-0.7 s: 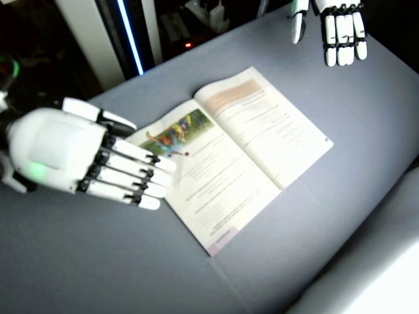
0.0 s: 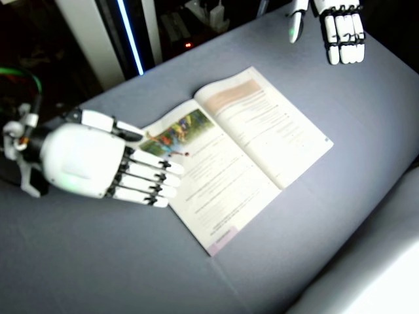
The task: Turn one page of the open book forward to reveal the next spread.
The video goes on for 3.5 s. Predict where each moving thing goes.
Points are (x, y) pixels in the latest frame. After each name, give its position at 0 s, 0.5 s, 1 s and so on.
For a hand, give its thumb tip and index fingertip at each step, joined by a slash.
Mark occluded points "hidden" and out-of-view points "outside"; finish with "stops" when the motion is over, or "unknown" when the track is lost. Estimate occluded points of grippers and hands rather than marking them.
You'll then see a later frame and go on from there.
printed book page: (202, 171) (202, 171) (208, 164) (231, 148) (258, 133) (268, 124) (270, 121) (263, 128)
left white robot hand: (144, 135)/(183, 170) (144, 134)/(182, 172) (153, 129)/(191, 164) (181, 113)/(217, 142) (209, 90)/(246, 113) (230, 48)/(263, 58) (246, 10)/(270, 9) outside
right white robot hand: (292, 42)/(334, 63) (291, 43)/(332, 65) (291, 43)/(331, 65) (291, 42)/(332, 64) (294, 38)/(339, 59) (302, 34)/(350, 53) (307, 33)/(357, 51) (305, 34)/(356, 52)

